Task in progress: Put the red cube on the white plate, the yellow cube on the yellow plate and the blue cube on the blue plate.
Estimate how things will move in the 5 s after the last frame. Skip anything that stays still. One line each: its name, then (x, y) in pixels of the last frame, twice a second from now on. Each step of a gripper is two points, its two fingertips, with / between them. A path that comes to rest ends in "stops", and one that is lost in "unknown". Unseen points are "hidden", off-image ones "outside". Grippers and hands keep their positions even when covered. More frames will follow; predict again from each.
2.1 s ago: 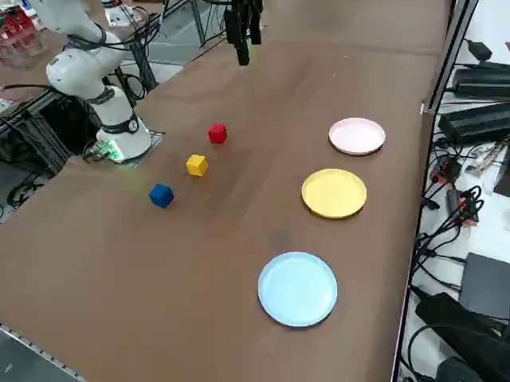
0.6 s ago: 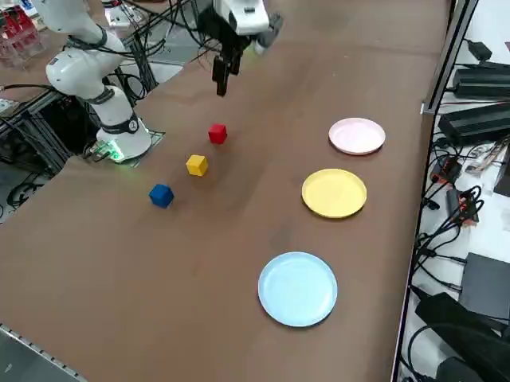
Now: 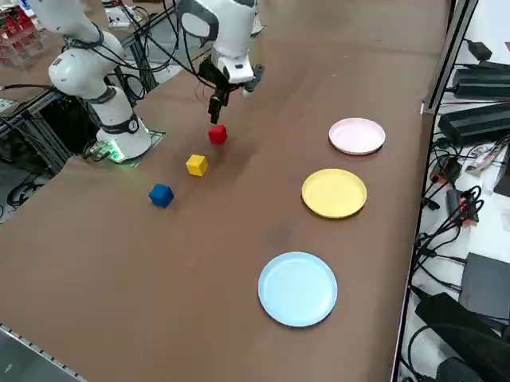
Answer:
red cube: (218, 134) (218, 134) (218, 134) (219, 133) (224, 129) (229, 125) (243, 116) (283, 93) (314, 103) (345, 112) (359, 122)
gripper: (214, 122)/(224, 105) (215, 129)/(225, 114) (212, 134)/(222, 120) (211, 139)/(220, 125) (212, 142)/(221, 129) (215, 141)/(222, 130) (237, 122)/(245, 111) (278, 104)/(287, 92) (328, 122)/(334, 109) (357, 128)/(361, 114) (356, 132)/(360, 118)

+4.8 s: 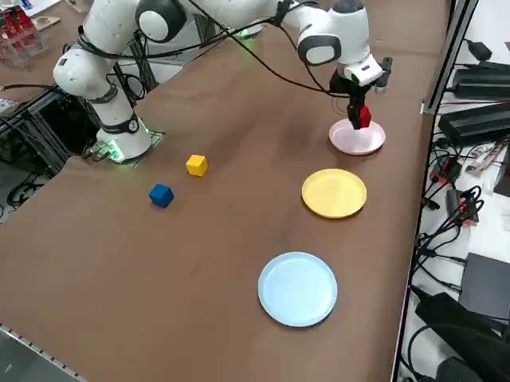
red cube: (361, 117) (357, 127) (356, 130) stops
gripper: (358, 128)/(362, 114) (354, 136)/(358, 123) (356, 141)/(360, 123) (362, 129)/(367, 110) (353, 93)/(362, 74) (287, 85)/(300, 67) (246, 95)/(265, 77) (214, 120)/(230, 102) (191, 144)/(205, 125) (193, 159)/(206, 141) (190, 169)/(203, 151)

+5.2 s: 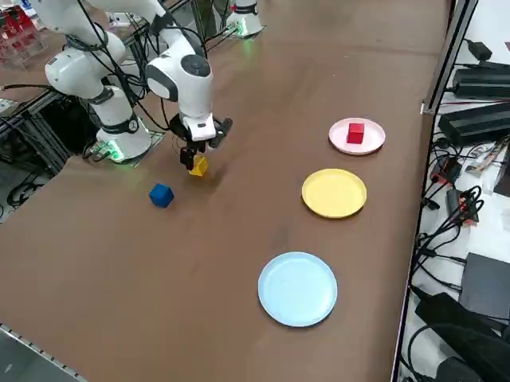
yellow cube: (197, 166) (197, 166) (199, 163) (200, 161) (225, 150) (260, 143) (298, 153) (324, 163) (330, 177) (330, 188) (333, 189)
gripper: (190, 169)/(202, 152) (190, 174)/(202, 156) (188, 176)/(199, 161) (189, 171)/(199, 158) (213, 156)/(224, 142) (251, 151)/(260, 135) (291, 166)/(300, 149) (321, 173)/(327, 157) (321, 188)/(327, 173) (325, 199)/(330, 183) (327, 199)/(335, 178)

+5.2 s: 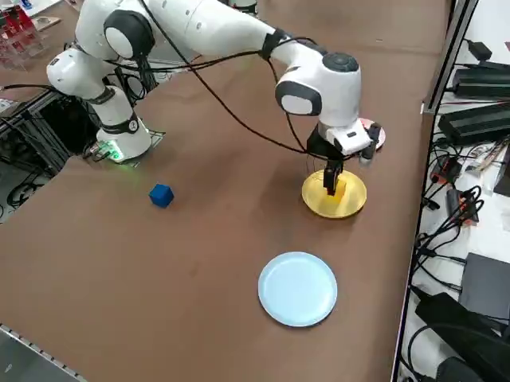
gripper: (331, 194)/(339, 171) (329, 164)/(339, 142) (294, 120)/(309, 98) (231, 104)/(251, 82) (189, 153)/(207, 128) (159, 180)/(177, 157) (156, 195)/(173, 173) (149, 201)/(165, 179) (147, 203)/(163, 181) (149, 206)/(164, 185) (151, 205)/(163, 190)

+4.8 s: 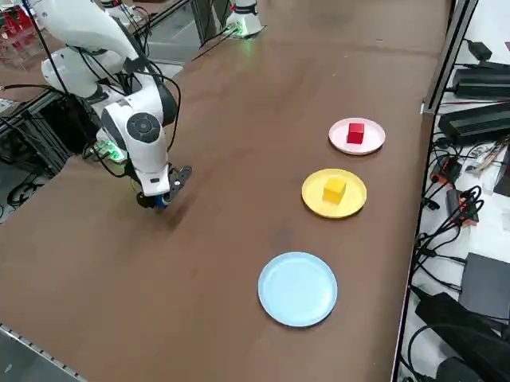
blue cube: (161, 196) (159, 195) (177, 191) (212, 196) (243, 232) (274, 269) (283, 279) (285, 281) stops
gripper: (150, 206)/(164, 188) (150, 205)/(163, 190) (156, 195)/(171, 179) (207, 204)/(221, 186) (250, 255)/(264, 235) (269, 287)/(282, 266) (273, 292)/(286, 271) (274, 292)/(287, 272) (273, 296)/(292, 268) (272, 276)/(293, 248) (290, 184)/(306, 158)

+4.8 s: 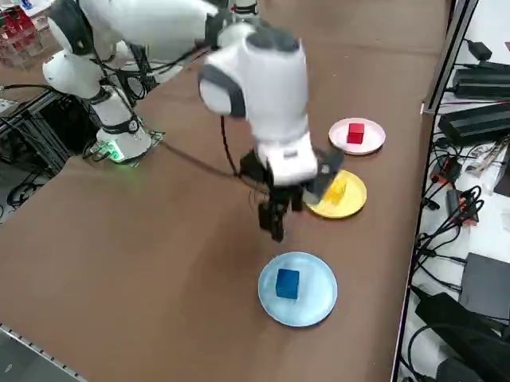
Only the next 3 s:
gripper: (277, 241)/(297, 213) (287, 127)/(300, 104) (268, 86)/(281, 63) (256, 82)/(271, 61) (240, 78)/(254, 60) (239, 76)/(256, 58) (237, 70)/(254, 51)

